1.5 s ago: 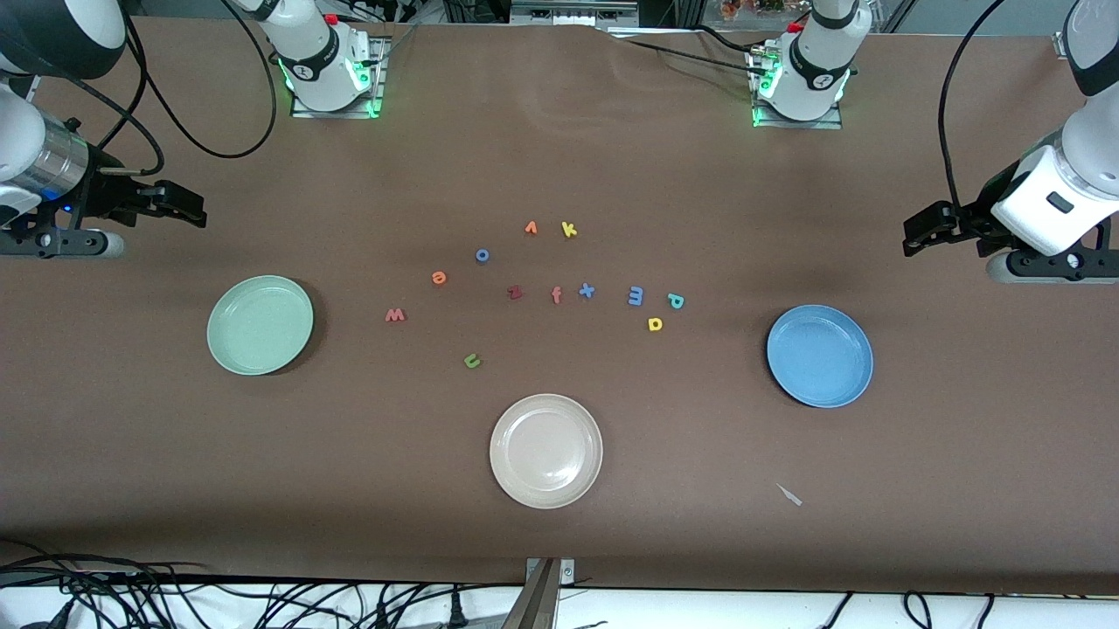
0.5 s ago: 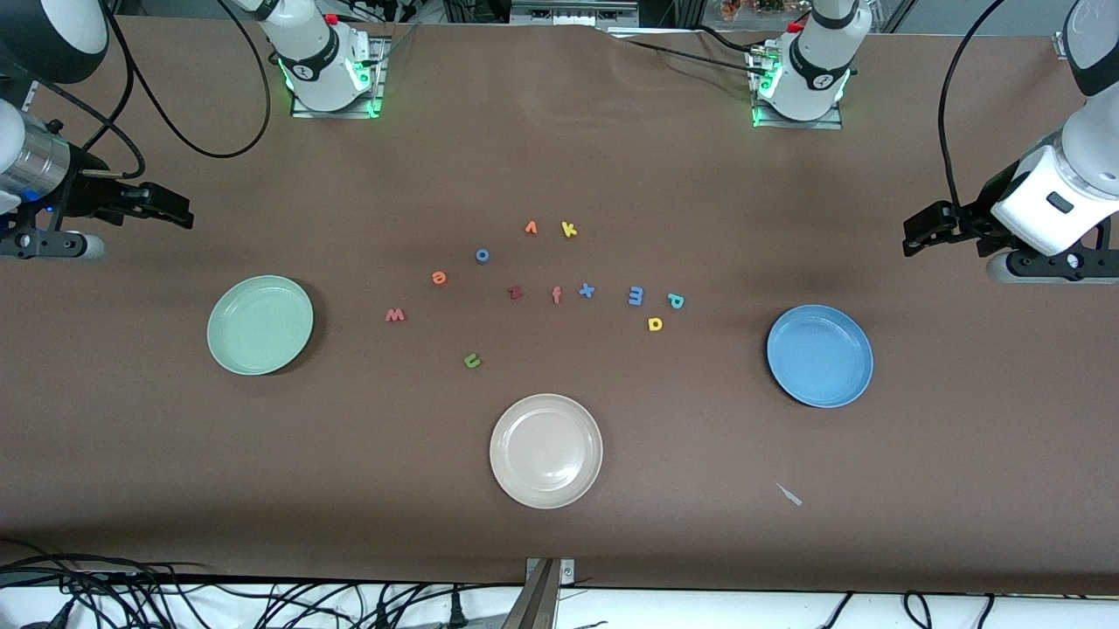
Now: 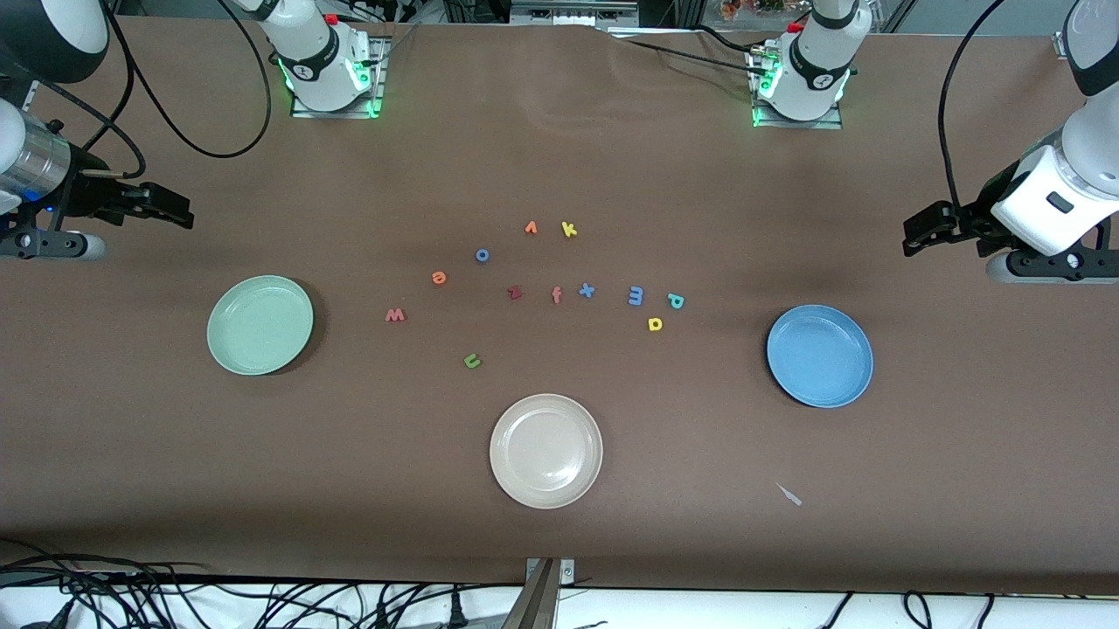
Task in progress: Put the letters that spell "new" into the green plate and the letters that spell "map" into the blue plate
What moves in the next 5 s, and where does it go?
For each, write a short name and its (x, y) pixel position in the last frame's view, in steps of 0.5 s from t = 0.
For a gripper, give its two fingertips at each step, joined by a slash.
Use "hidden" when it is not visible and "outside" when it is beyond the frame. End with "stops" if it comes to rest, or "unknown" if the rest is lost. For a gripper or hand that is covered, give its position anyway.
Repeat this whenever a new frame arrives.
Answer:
robot's left gripper: (907, 248)/(975, 248) (907, 248)/(975, 248) (907, 248)/(975, 248) (907, 248)/(975, 248) (901, 248)/(969, 248) (900, 247)/(968, 248) (900, 247)/(968, 248) (900, 247)/(968, 248) (886, 249)/(952, 250) (816, 284)/(878, 287) (686, 337)/(739, 332)
robot's right gripper: (126, 220)/(189, 223) (123, 221)/(187, 224) (109, 228)/(174, 231) (98, 236)/(165, 239) (101, 238)/(169, 238) (101, 238)/(169, 238) (101, 238)/(169, 238) (101, 238)/(169, 238) (106, 245)/(173, 245) (170, 273)/(234, 270) (311, 290)/(365, 293)

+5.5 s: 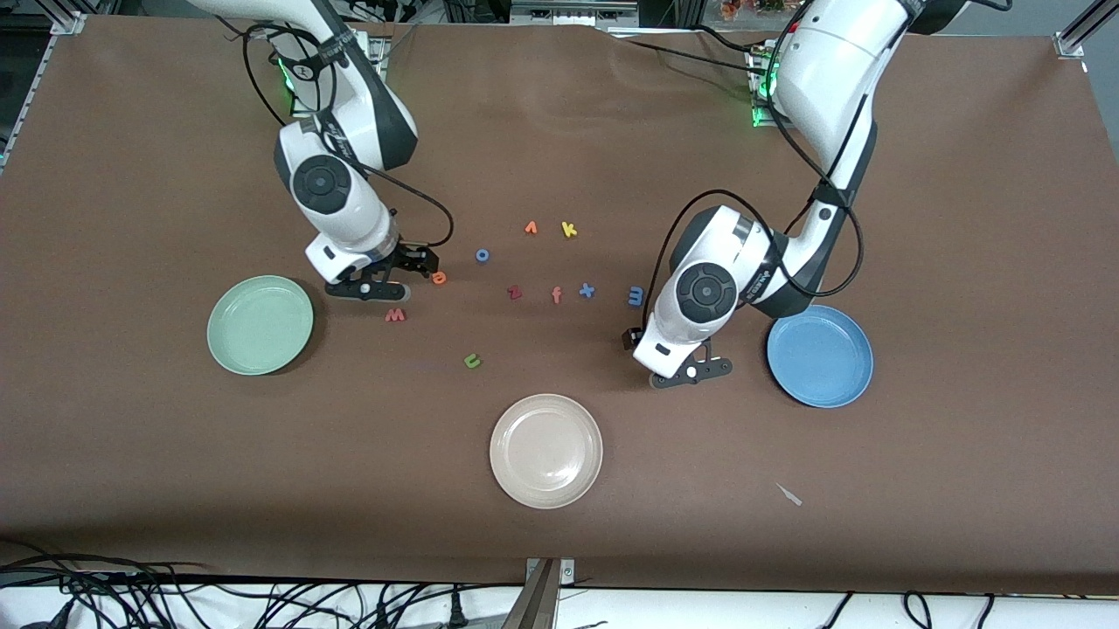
orange letter e: (439, 278) (439, 278) (439, 278) (439, 278) (436, 283) (351, 306) hidden hidden hidden (273, 328) (273, 328)
robot's left gripper: (639, 342)/(685, 331) (631, 332)/(675, 323) (634, 329)/(676, 320) (638, 326)/(655, 322) (649, 329)/(662, 325) (730, 343)/(744, 340) (789, 347)/(803, 344) (796, 355)/(810, 353) (767, 344)/(809, 336) (691, 324)/(733, 302) (665, 320)/(697, 288)
robot's right gripper: (378, 270)/(425, 274) (403, 272)/(447, 273) (415, 274)/(453, 275) (433, 275)/(446, 275) (429, 278)/(442, 278) (341, 298)/(356, 301) (261, 309)/(276, 313) (247, 318)/(284, 327) (314, 318)/(357, 337) (402, 325)/(435, 356) (443, 334)/(467, 371)

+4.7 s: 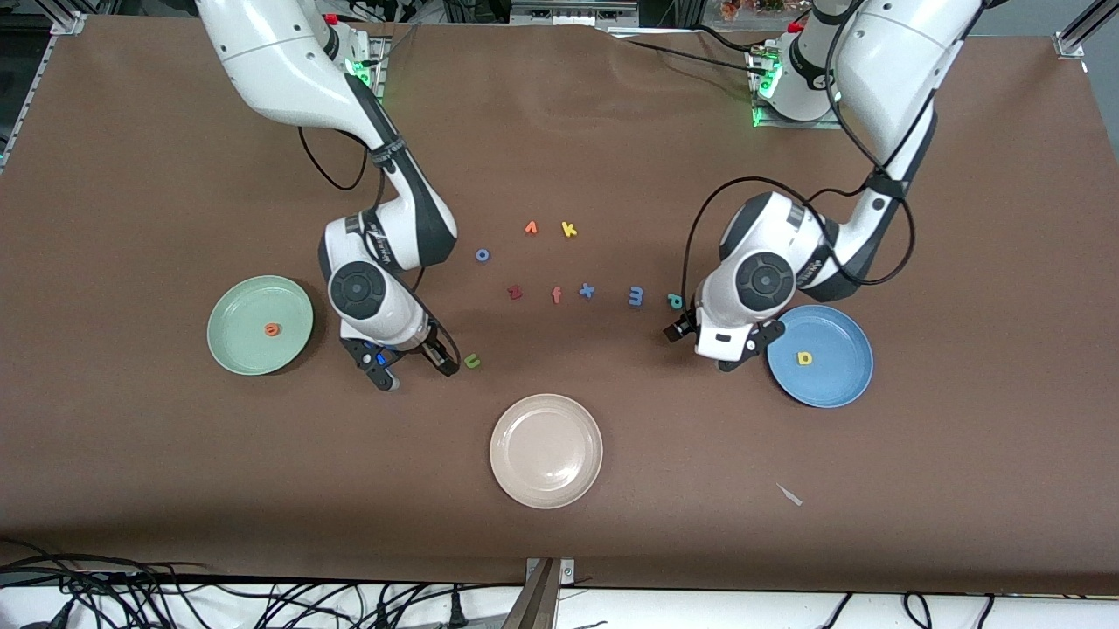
green letter n: (472, 362) hidden hidden hidden hidden hidden hidden hidden hidden (255, 325) (255, 325)
robot's left gripper: (675, 327)/(713, 301) (662, 320)/(690, 286) (651, 310)/(673, 275) (664, 316)/(677, 292) (666, 309)/(674, 294) (668, 305)/(674, 294) (708, 310)/(716, 299) (783, 332)/(794, 322) (816, 336)/(828, 327) (813, 341)/(840, 322) (748, 337)/(792, 318)
robot's right gripper: (420, 330)/(449, 364) (451, 336)/(475, 373) (458, 346)/(478, 375) (468, 361)/(474, 372) (453, 355)/(462, 364) (370, 342)/(383, 348) (296, 326)/(309, 328) (255, 322)/(273, 325) (282, 314)/(330, 313) (329, 314)/(372, 294) (353, 334)/(379, 294)

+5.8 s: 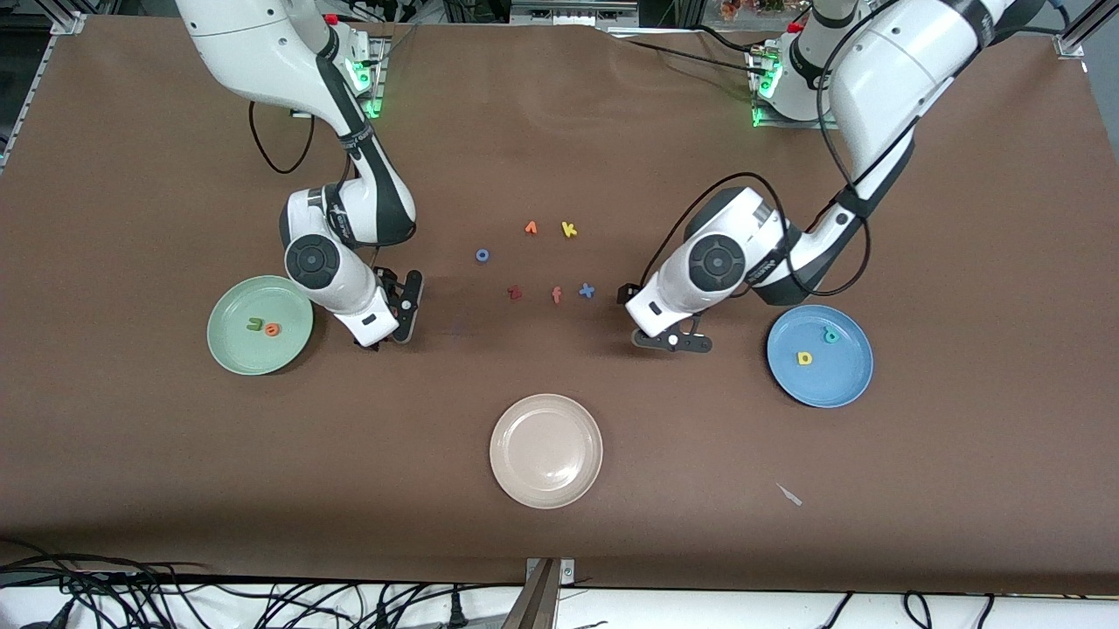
robot's left gripper: (631, 302)/(677, 307) (619, 294)/(660, 303) (617, 289)/(653, 297) (625, 292)/(640, 295) (646, 301)/(660, 303) (730, 324)/(744, 328) (805, 335)/(819, 339) (792, 322)/(805, 325) (788, 324)/(823, 332) (822, 322)/(878, 333) (873, 312)/(941, 320)
robot's right gripper: (382, 339)/(392, 299) (389, 333)/(396, 302) (397, 324)/(400, 311) (398, 326)/(400, 312) (341, 325)/(346, 311) (262, 319)/(270, 306) (251, 320)/(267, 302) (239, 329)/(275, 297) (254, 314)/(304, 299) (284, 291)/(338, 286) (291, 278)/(347, 272)

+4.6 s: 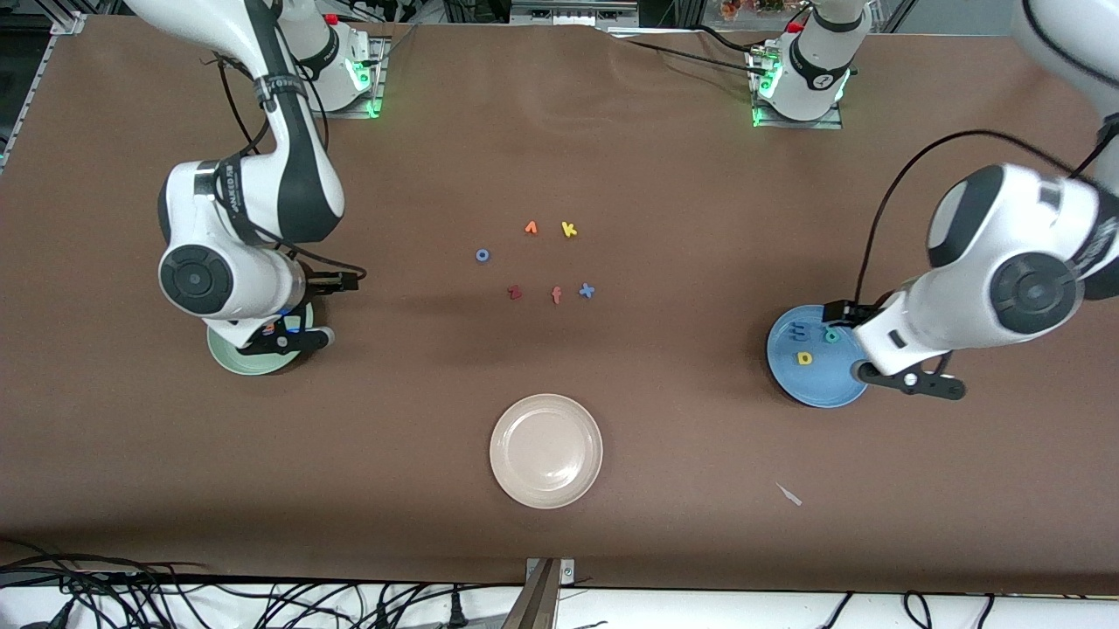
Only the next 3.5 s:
robot's left gripper: (833, 319)/(892, 330) (880, 307)/(949, 313) (912, 275)/(983, 274) (897, 249)/(965, 252) (897, 238)/(965, 241) stops
robot's right gripper: (291, 288)/(344, 284) (281, 277)/(339, 271) (193, 242)/(259, 242) (113, 221)/(184, 218) (100, 224)/(170, 226) stops

